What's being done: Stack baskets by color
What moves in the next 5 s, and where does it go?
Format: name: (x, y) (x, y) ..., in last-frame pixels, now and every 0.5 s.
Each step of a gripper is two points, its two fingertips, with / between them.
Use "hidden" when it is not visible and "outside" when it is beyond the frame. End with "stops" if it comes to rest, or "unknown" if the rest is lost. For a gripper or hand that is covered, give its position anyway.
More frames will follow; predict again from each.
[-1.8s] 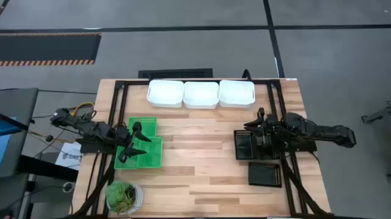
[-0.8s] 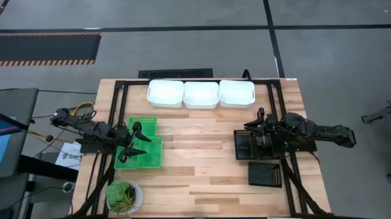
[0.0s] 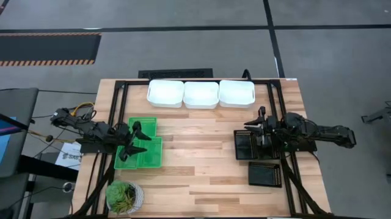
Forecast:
robot's left gripper: (151, 139)/(148, 149) (149, 119)/(150, 125) (143, 110)/(146, 114) (142, 110)/(145, 113) (142, 109)/(145, 113) (133, 102)/(130, 108) (130, 99)/(130, 104) (135, 101)/(138, 108) (142, 107)/(146, 114) (145, 103)/(150, 109) (151, 100)/(156, 107)
robot's right gripper: (244, 127)/(244, 124) (245, 126)/(244, 123) (246, 120)/(246, 116) (246, 114)/(247, 110) (247, 110)/(250, 104) (250, 98)/(255, 91) (245, 98)/(251, 91) (255, 104)/(261, 97) (254, 109)/(259, 102) (243, 106)/(247, 98) (238, 106)/(240, 98)

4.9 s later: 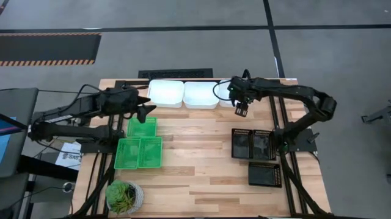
robot's left gripper: (150, 100)/(156, 106) (153, 98)/(158, 105) (150, 91)/(157, 98) (151, 92)/(158, 99) (151, 92)/(158, 99) (152, 93)/(158, 99) (153, 95)/(159, 101) (149, 92)/(154, 99) (147, 97)/(153, 104) (140, 94)/(146, 101) (137, 93)/(143, 100)
robot's right gripper: (239, 105)/(242, 98) (243, 106)/(245, 98) (243, 104)/(246, 96) (241, 102)/(244, 95) (240, 102)/(243, 94) (239, 101)/(242, 94) (237, 100)/(241, 92) (237, 100)/(240, 92) (233, 97)/(237, 89) (232, 102)/(235, 94) (233, 105)/(235, 97)

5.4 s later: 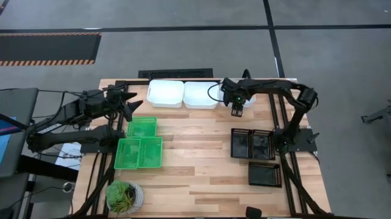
white plastic basket: (238, 93) (243, 87) (247, 78) (231, 73) (206, 78) (198, 81) (200, 86) (203, 89) (205, 90) (204, 92) (203, 96)
robot's right gripper: (236, 107)/(237, 101) (242, 104)/(242, 103) (240, 89)/(240, 89) (223, 90)/(223, 90) (198, 92)/(198, 92) (195, 96)/(195, 96) (199, 101)/(199, 101) (202, 102)/(202, 102) (204, 103)/(204, 103) (205, 104)/(204, 104) (205, 108)/(205, 105)

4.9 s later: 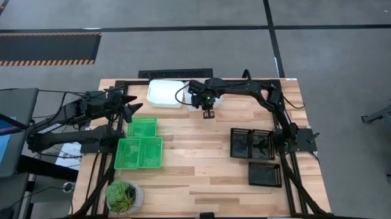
robot's right gripper: (205, 108)/(204, 106) (203, 105)/(203, 99) (194, 103)/(194, 96) (180, 106)/(179, 98) (168, 104)/(168, 96) (165, 108)/(164, 100) (164, 111)/(164, 104) (171, 111)/(171, 104) (172, 114)/(172, 107) (192, 125)/(191, 119) (191, 110)/(191, 105)

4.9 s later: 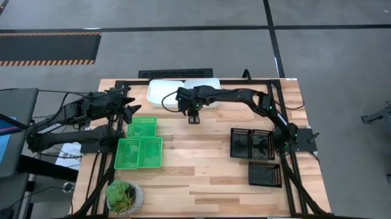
white plastic basket: (166, 94) (166, 94) (166, 94) (166, 94) (167, 104) (168, 100) (172, 86) (177, 71) (205, 69) (211, 76) (208, 83)
robot's left gripper: (135, 100)/(141, 106) (135, 99)/(141, 106) (135, 100)/(141, 106) (135, 100)/(140, 106) (135, 100)/(140, 106) (135, 100)/(141, 106) (134, 94)/(140, 99) (131, 90)/(136, 96) stops
robot's right gripper: (190, 113)/(190, 107) (188, 106)/(188, 101) (168, 109)/(167, 102) (173, 109)/(173, 102) (177, 118)/(176, 111) (175, 113)/(175, 112) (167, 99)/(167, 99) (183, 87)/(183, 87) (216, 82)/(216, 82) (214, 90)/(214, 89) (211, 96)/(211, 95)

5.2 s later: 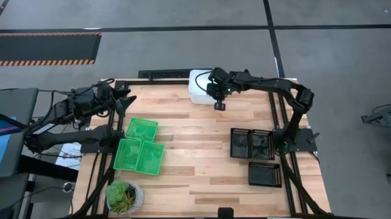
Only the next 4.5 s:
white plastic basket: (207, 88) (208, 88) (208, 88) (208, 88) (198, 88) stops
white plastic basket: (207, 90) (208, 91) (208, 91) (208, 91) (198, 89) stops
white plastic basket: (208, 84) (208, 86) (208, 86) (208, 86) (198, 85) stops
robot's right gripper: (212, 98)/(212, 97) (211, 95)/(211, 89) (226, 98)/(228, 91) (226, 100)/(229, 94) (215, 93)/(218, 88) (229, 98)/(232, 93) (242, 129)/(245, 123) (245, 134)/(248, 129) (244, 132)/(247, 127) (242, 134)/(245, 129)

